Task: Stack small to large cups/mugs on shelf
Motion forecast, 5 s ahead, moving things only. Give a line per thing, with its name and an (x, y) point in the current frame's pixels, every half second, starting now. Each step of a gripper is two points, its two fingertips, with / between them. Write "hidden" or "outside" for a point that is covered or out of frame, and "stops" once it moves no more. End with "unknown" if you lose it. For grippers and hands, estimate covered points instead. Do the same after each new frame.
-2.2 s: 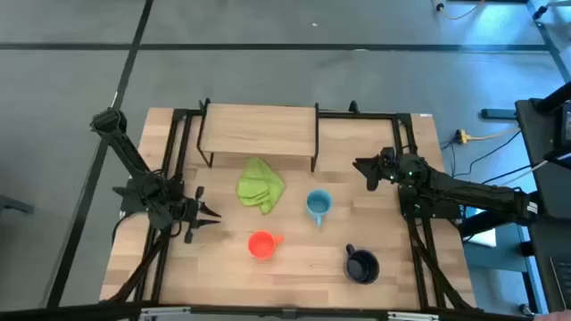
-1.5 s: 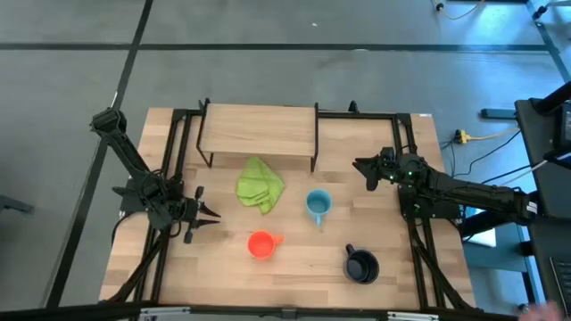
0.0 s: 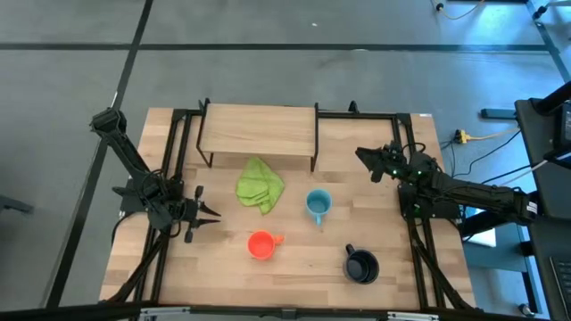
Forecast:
robot's left gripper: (222, 216)/(221, 220) (222, 213)/(222, 216) (221, 212)/(220, 215) (219, 191)/(217, 194) (220, 187)/(219, 190) (228, 197)/(228, 201) (228, 198)/(228, 202) (231, 208)/(231, 210) stops
robot's right gripper: (355, 152)/(357, 149) (355, 152)/(356, 149) (355, 151)/(356, 149) (362, 142)/(362, 140) (364, 140)/(362, 139) (364, 130)/(367, 127) (390, 172)/(396, 168) (378, 224)/(384, 217) (367, 249)/(375, 245) (371, 254)/(381, 249) (367, 257)/(377, 252)

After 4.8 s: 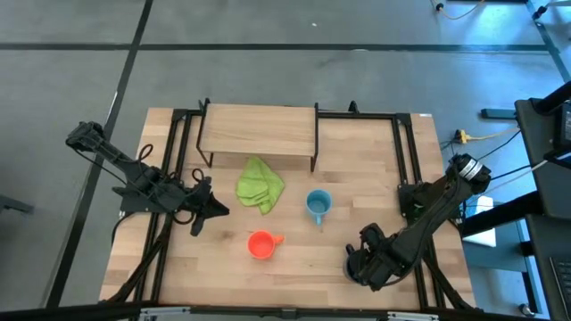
black mug: (361, 266) (361, 265) (360, 258) (337, 216) (315, 174) (297, 139) (298, 128) (300, 123) (302, 120) (300, 122) (297, 125)
robot's left gripper: (230, 211)/(229, 213) (231, 207)/(231, 208) (232, 205)/(232, 206) (234, 205)/(234, 207) (239, 207)/(239, 208) (240, 205)/(240, 206) (241, 203)/(241, 204) stops
robot's right gripper: (368, 257)/(377, 252) (368, 255)/(377, 252) (373, 251)/(374, 250) (356, 231)/(357, 230) (328, 171)/(329, 170) (302, 126)/(303, 125) (305, 117)/(306, 116) (306, 113)/(308, 112) (311, 115)/(314, 114) (308, 116)/(309, 115) (305, 116)/(310, 114)

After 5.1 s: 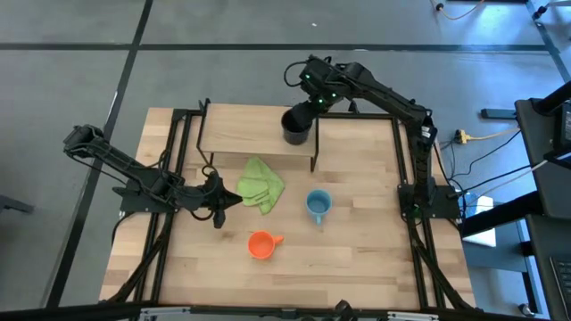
blue cup: (319, 204) (319, 204) (319, 204) (319, 204) (319, 204) (319, 206) (319, 207) (319, 209) (305, 203) (285, 187) (269, 169)
robot's left gripper: (243, 199)/(243, 200) (243, 199)/(243, 200) (244, 200)/(244, 201) (243, 204)/(243, 206) (243, 204)/(243, 206) (243, 204)/(243, 206) (243, 204)/(243, 206) (243, 204)/(243, 205) (243, 202)/(243, 204) (243, 200)/(244, 201) (228, 149)/(229, 151)
robot's right gripper: (304, 116)/(309, 113) (323, 101)/(328, 97) (351, 164)/(356, 160) (333, 196)/(338, 194) (330, 202)/(335, 200) (326, 205)/(331, 202) (328, 201)/(329, 200) (328, 201)/(329, 200) (313, 197)/(314, 196) (292, 181)/(292, 180) (277, 155)/(277, 154)

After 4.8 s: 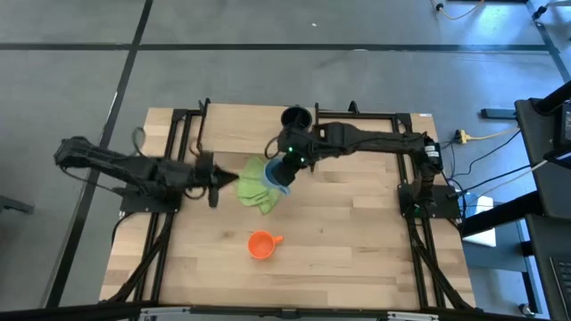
blue cup: (276, 176) (259, 158) (255, 144) (252, 129) (253, 129) (251, 124) (254, 123) (256, 122) (257, 121) stops
robot's left gripper: (238, 173)/(238, 174) (229, 128)/(229, 129) (236, 92)/(236, 94) (240, 89)/(240, 90) (241, 90)/(241, 91) (244, 91)/(244, 93) (244, 96)/(244, 97) stops
robot's right gripper: (283, 165)/(284, 164) (267, 146)/(268, 145) (268, 134)/(268, 133) (261, 117)/(262, 116) (261, 120)/(262, 119) (258, 112)/(259, 112) (265, 112)/(266, 111) (260, 110)/(261, 109) (263, 111)/(264, 110) (267, 108)/(268, 107) (268, 108)/(269, 107)

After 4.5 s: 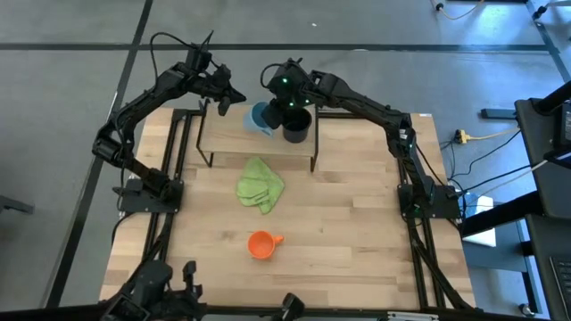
robot's right gripper: (267, 108)/(268, 107) (268, 108)/(269, 107) (269, 108)/(270, 107) (269, 110)/(270, 109) (268, 111)/(269, 109) (268, 111)/(269, 109) (267, 113)/(269, 112) (267, 113)/(268, 112) (264, 112)/(266, 111) (261, 124)/(262, 123) (261, 98)/(262, 97)

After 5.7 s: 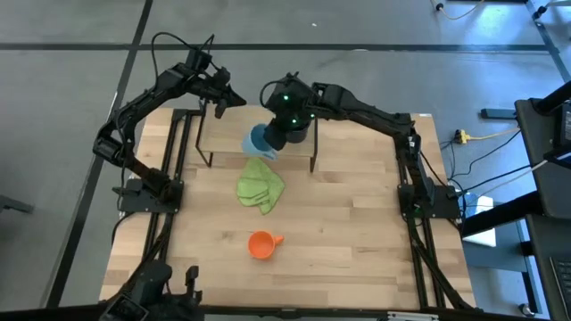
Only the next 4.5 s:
blue cup: (259, 142) (265, 156) (258, 173) (247, 192) (249, 196) (259, 202) (269, 204) (277, 207) (277, 213) (277, 213)
robot's left gripper: (245, 103)/(246, 104) (241, 105)/(241, 106) (236, 110)/(236, 111) (213, 115)/(213, 115) (207, 130)/(207, 130) (209, 129)/(209, 129) (211, 130)/(211, 130) (219, 138)/(219, 138) stops
robot's right gripper: (266, 131)/(267, 129) (271, 145)/(272, 143) (260, 162)/(261, 161) (249, 182)/(250, 181) (248, 186)/(249, 184) (257, 193)/(257, 191) (267, 193)/(267, 191) (277, 198)/(277, 196) (277, 203)/(277, 201) (279, 203)/(279, 201)

